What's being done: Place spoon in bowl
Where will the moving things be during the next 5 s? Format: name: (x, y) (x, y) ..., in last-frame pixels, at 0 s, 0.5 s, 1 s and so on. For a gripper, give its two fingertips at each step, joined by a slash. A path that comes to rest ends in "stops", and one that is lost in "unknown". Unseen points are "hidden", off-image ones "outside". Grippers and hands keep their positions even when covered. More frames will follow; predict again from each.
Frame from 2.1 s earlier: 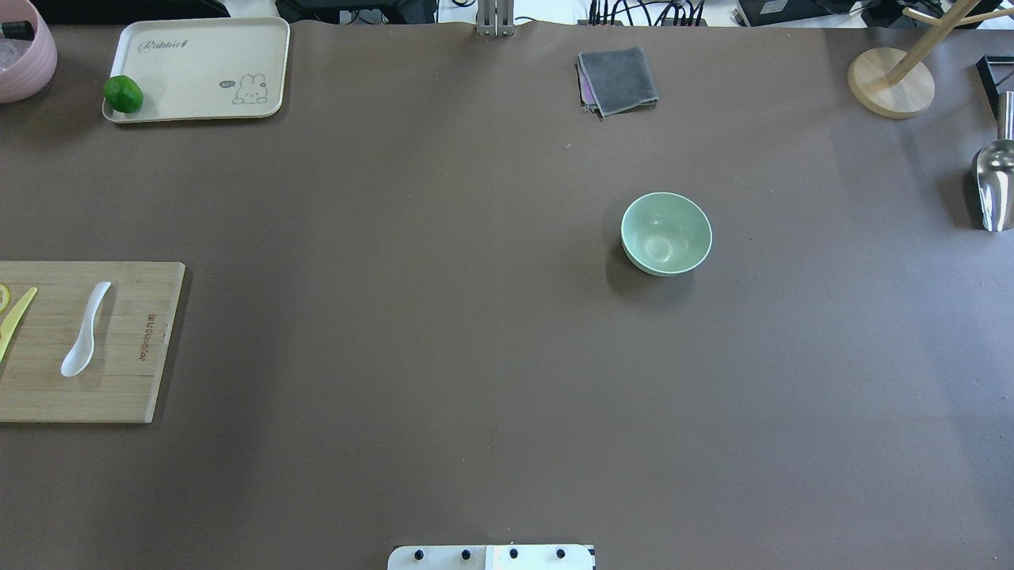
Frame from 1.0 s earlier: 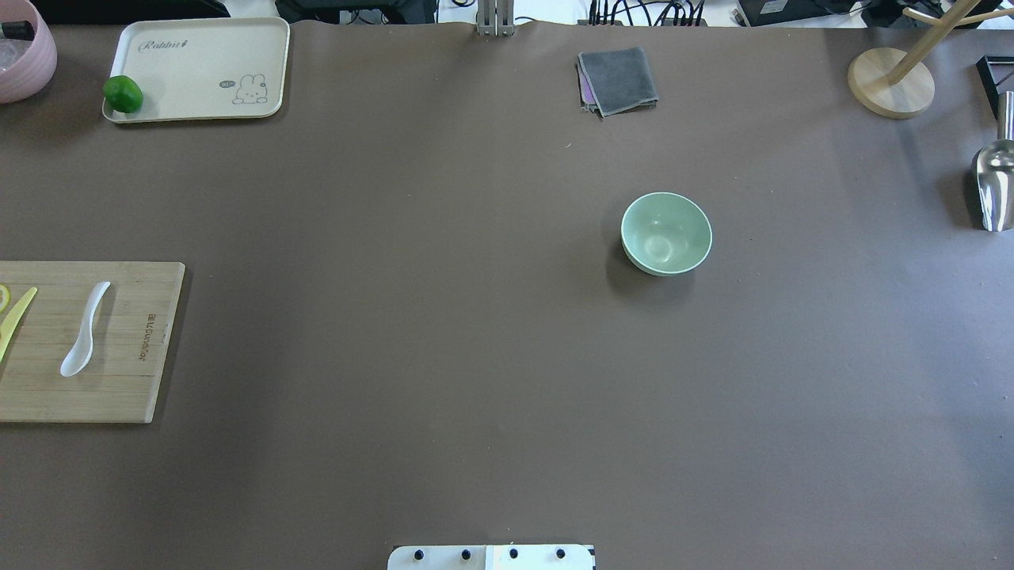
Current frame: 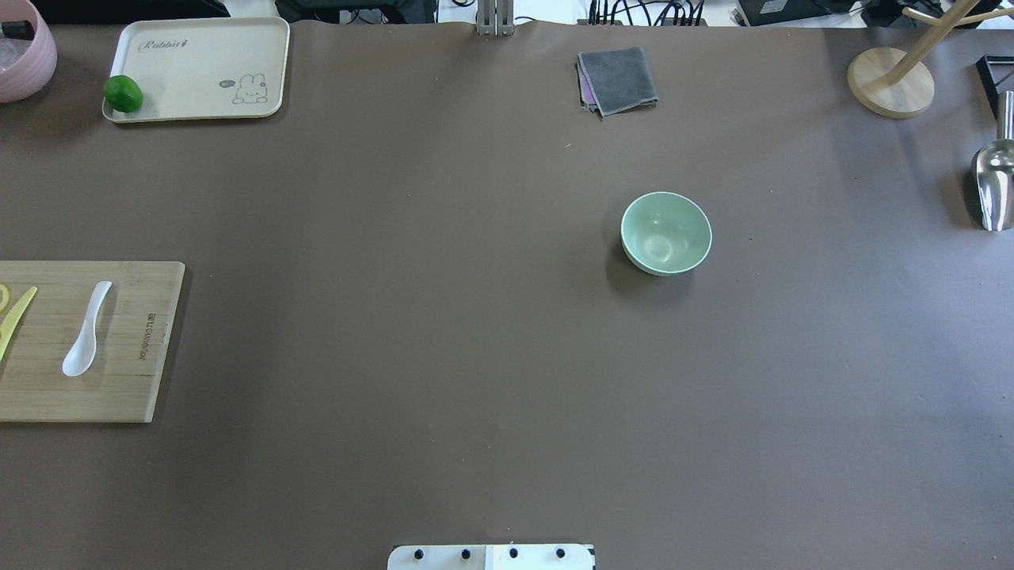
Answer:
light green bowl: (665, 234) (665, 234) (665, 234) (665, 234) (598, 226) (547, 238) (497, 266) (485, 280) stops
robot's left gripper: outside outside outside outside outside outside outside outside/(1, 212) outside/(46, 265) (25, 300)/(77, 293) (64, 297)/(96, 293)
robot's right gripper: (993, 184)/outside (774, 204)/(831, 217) (683, 240)/(734, 256) (677, 248)/(709, 258) (624, 237)/(626, 238) (529, 276)/(533, 278) (515, 253)/(549, 267) (629, 153)/(691, 166) (862, 119)/(925, 117) outside outside

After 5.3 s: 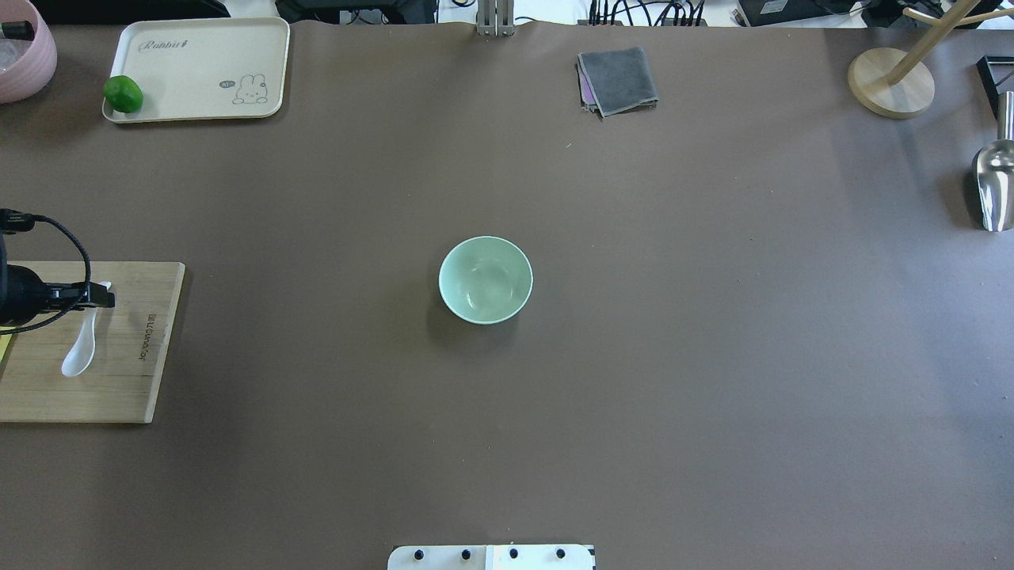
white ceramic spoon: (84, 334) (84, 334) (95, 332) (152, 302) (265, 292) (380, 283) (474, 275) stops
robot's left gripper: (74, 301)/(103, 298) (78, 306)/(104, 304) (95, 301)/(106, 300) (217, 252)/(226, 249) (390, 249)/(399, 244) (446, 249)/(455, 244) (392, 259)/(439, 242) (180, 234)/(250, 237) outside outside outside

